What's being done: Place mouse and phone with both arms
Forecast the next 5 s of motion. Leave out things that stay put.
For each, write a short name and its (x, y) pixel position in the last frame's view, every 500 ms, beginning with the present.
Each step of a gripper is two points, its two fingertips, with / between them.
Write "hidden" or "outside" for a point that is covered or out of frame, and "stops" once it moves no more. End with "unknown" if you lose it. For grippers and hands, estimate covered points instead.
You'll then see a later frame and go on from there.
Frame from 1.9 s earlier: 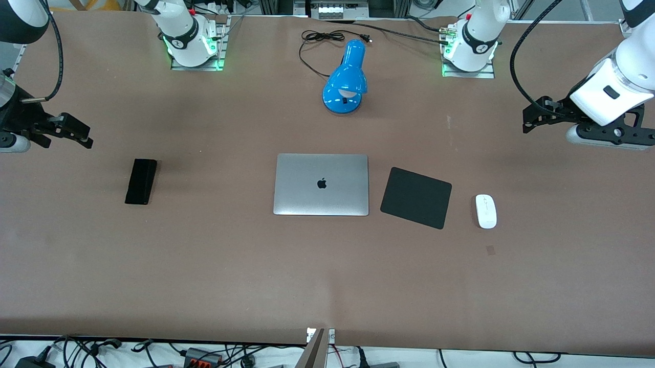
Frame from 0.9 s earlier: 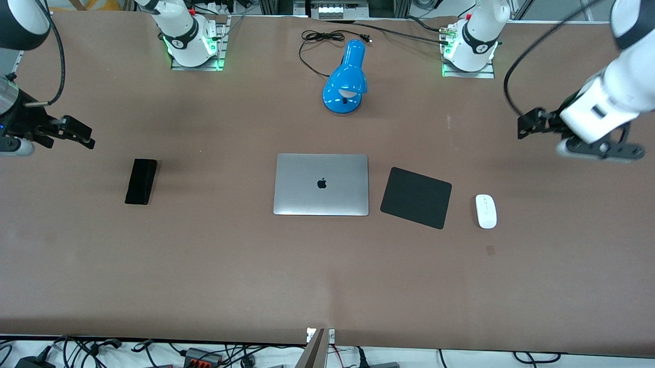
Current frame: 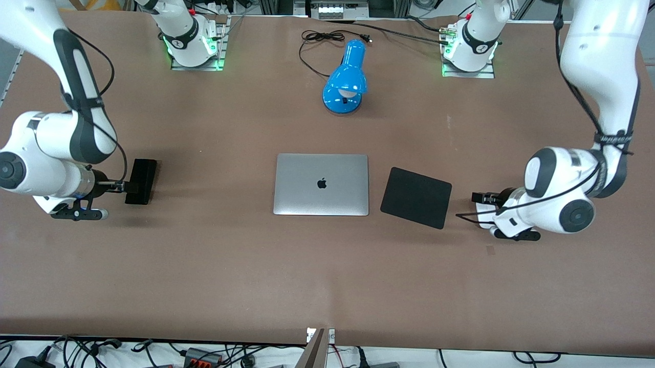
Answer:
black phone: (141, 181) (141, 181) (141, 181) (141, 181) (141, 181) (141, 181) (142, 184) (162, 188) (207, 189) (236, 189) (244, 188)
white computer mouse: (486, 211) (486, 211) (486, 211) (486, 211) (475, 209) (449, 202) (428, 197) (421, 197) stops
robot's left gripper: (474, 196)/(502, 198) (472, 202)/(498, 204) (469, 203)/(495, 205) (470, 206)/(493, 208) (472, 210)/(489, 212) (432, 198)/(449, 200) (414, 192)/(431, 193) (409, 195)/(433, 196) (439, 191)/(469, 190) (492, 161)/(530, 157) (501, 145)/(540, 145)
robot's right gripper: (105, 186)/(134, 188) (111, 182)/(137, 185) (122, 181)/(148, 183) (127, 178)/(152, 180) (128, 177)/(153, 179) (130, 177)/(152, 179) (131, 176)/(151, 178) (151, 187)/(172, 187) (206, 191)/(227, 190) (225, 186)/(247, 185) (229, 186)/(251, 185)

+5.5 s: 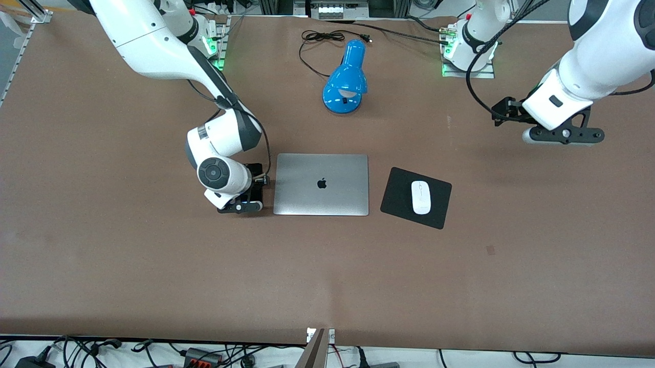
robot's left gripper: (497, 123)/(536, 124) (518, 125)/(556, 127) (533, 131)/(573, 132) (538, 126)/(578, 126) (538, 122)/(578, 122) stops
robot's right gripper: (238, 183)/(260, 182) (239, 183)/(262, 183) (220, 192)/(248, 193) (140, 188)/(174, 192) (51, 174)/(91, 176) (25, 162)/(67, 163) (43, 152)/(82, 152) (49, 137)/(88, 138) (47, 136)/(86, 136) (45, 135)/(84, 135) (43, 132)/(82, 133)

